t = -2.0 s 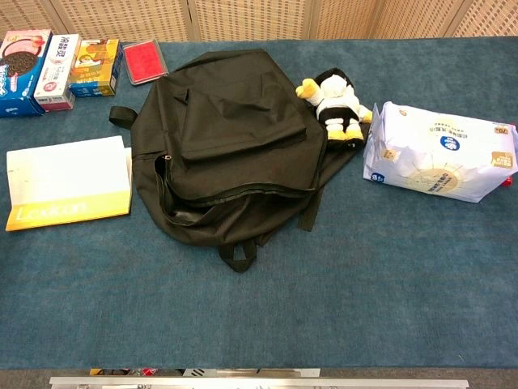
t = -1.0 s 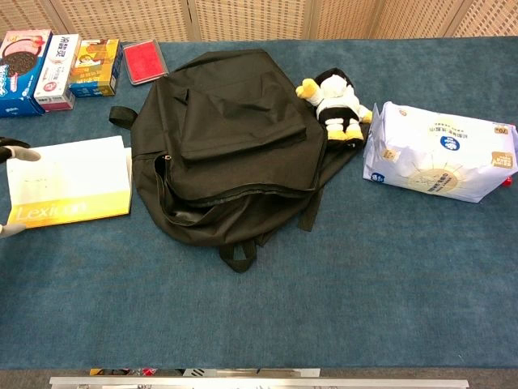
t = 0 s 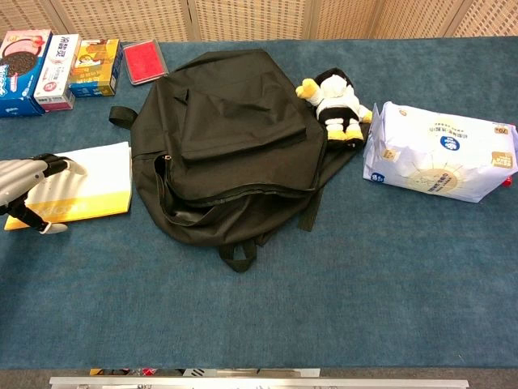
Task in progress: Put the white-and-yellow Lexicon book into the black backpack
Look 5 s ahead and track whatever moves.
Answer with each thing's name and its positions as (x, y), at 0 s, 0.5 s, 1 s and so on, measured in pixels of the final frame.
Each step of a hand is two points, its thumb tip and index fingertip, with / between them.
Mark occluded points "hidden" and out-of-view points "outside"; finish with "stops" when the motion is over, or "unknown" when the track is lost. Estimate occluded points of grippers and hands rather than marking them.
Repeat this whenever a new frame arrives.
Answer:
white-and-yellow Lexicon book: (70, 186) (70, 186) (70, 181) (70, 165) (66, 156) (54, 147) (46, 132) (35, 107) (46, 110) (48, 120) (42, 126)
left robot hand: (66, 228)/(85, 173) (64, 226)/(82, 173) (66, 216)/(82, 172) (62, 193)/(68, 172) (52, 179)/(51, 171) (32, 167)/(29, 159) (21, 154)/(18, 146) outside outside outside outside
right robot hand: outside outside outside outside outside outside outside (481, 132)/(465, 66) (390, 158)/(366, 95) (301, 188)/(276, 132) (248, 199)/(225, 150)

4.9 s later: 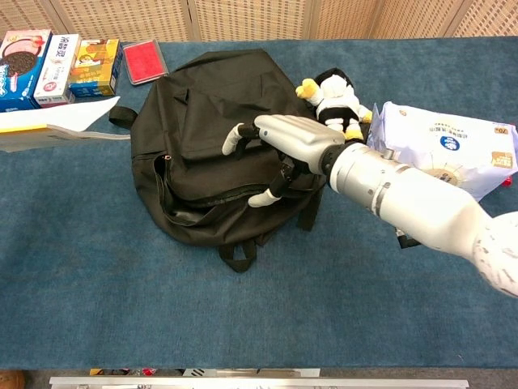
white-and-yellow Lexicon book: (43, 126) (36, 126) (38, 122) (40, 120) (66, 130) (95, 135) (126, 143) (157, 143) (187, 141) (198, 139) (197, 139)
black backpack: (229, 149) (228, 147) (228, 148) (228, 148) (227, 140) (223, 133) (218, 129) stops
left robot hand: outside outside outside outside (6, 142)/(5, 132) (43, 144)/(42, 134) (82, 148)/(81, 138) (121, 148)/(121, 137) (157, 148)/(157, 136) (163, 143)/(162, 134) (155, 147)/(153, 138)
right robot hand: (249, 203)/(225, 152) (240, 183)/(225, 139) (238, 135)/(228, 121) (233, 101)/(229, 88) (214, 59)/(215, 47) (204, 32)/(206, 22) (195, 25)/(200, 17) (191, 20)/(187, 13) (194, 14)/(185, 9) stops

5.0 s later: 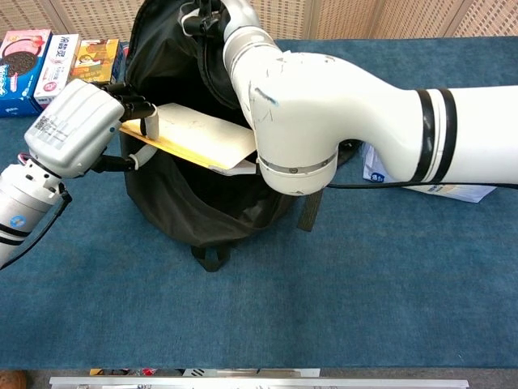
white-and-yellow Lexicon book: (197, 139) (195, 134) (217, 141) (213, 133) (207, 119) (206, 111) (213, 119) (218, 121) (226, 123) (227, 124) (223, 129)
left robot hand: (155, 147)/(153, 138) (154, 146)/(151, 137) (178, 152)/(176, 144) (174, 145)/(172, 137) (169, 140)/(165, 132) (171, 141)/(165, 133) (184, 148)/(179, 141) (191, 147)/(187, 139) (198, 147)/(195, 138) (198, 149)/(196, 137) (185, 153)/(185, 133)

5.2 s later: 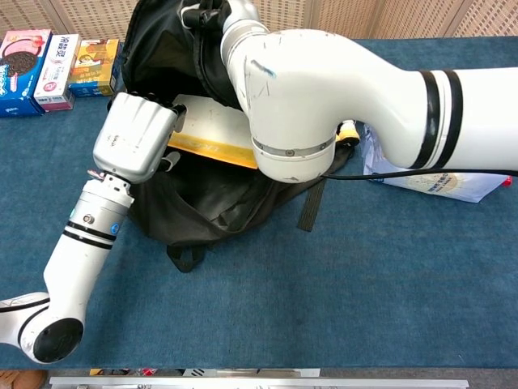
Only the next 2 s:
white-and-yellow Lexicon book: (221, 133) (215, 139) (214, 140) (210, 143) hidden
black backpack: (208, 124) (208, 125) (207, 133) (206, 148) (206, 147)
left robot hand: (178, 155)/(178, 130) (141, 170)/(143, 135) (79, 167)/(82, 122) (52, 157)/(52, 108) (43, 151)/(40, 100)
right robot hand: (194, 7)/(183, 6) (197, 14)/(188, 12) (194, 46)/(191, 35) (168, 118)/(169, 75) (203, 115)/(207, 39)

